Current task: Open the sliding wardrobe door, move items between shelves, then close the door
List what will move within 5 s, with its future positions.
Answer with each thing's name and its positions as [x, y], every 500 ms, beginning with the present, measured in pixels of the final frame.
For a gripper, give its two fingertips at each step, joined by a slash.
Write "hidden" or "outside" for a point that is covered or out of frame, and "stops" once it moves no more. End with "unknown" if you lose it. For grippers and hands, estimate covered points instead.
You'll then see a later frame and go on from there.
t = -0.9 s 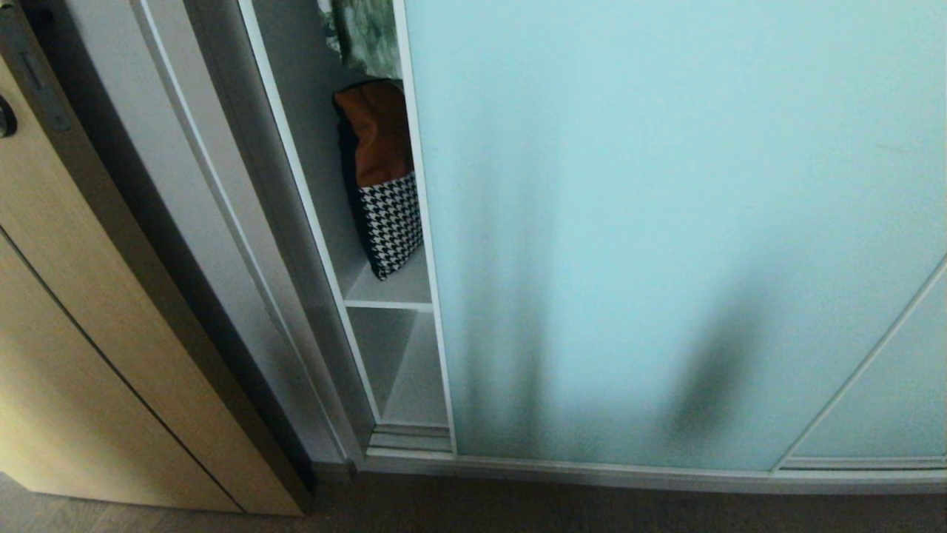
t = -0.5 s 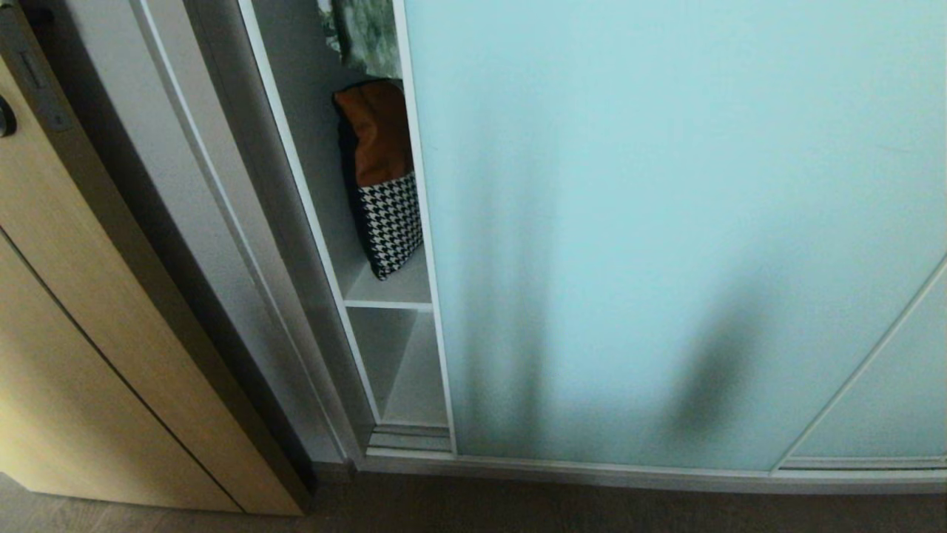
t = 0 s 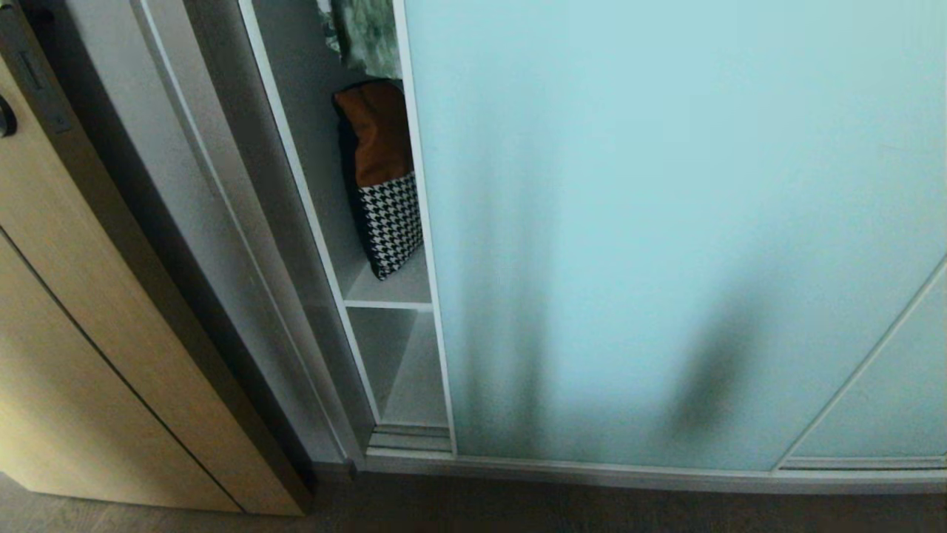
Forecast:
light blue sliding wardrobe door: [663, 216] [663, 216] [663, 216] [663, 216] [663, 216] [663, 216] [664, 216] [666, 216] [666, 216] [641, 214] [611, 209]
robot's left gripper: outside [219, 48]/[220, 47] [368, 103]/[369, 103] [402, 123]/[403, 122] [416, 121]/[417, 120] [419, 129]/[419, 128] [421, 142]/[422, 141] [425, 148]/[425, 147] [414, 154]/[415, 153] [375, 122]/[376, 121] [338, 83]/[339, 82]

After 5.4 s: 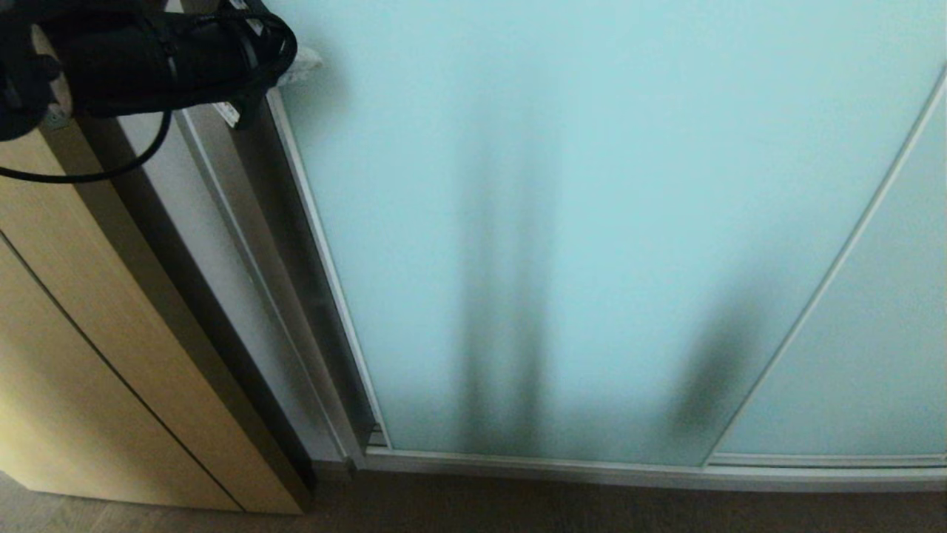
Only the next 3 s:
light blue sliding wardrobe door: [587, 206] [561, 202] [550, 200] stops
robot's left gripper: [307, 61]/[308, 60] [172, 91]/[174, 91] outside outside outside stops

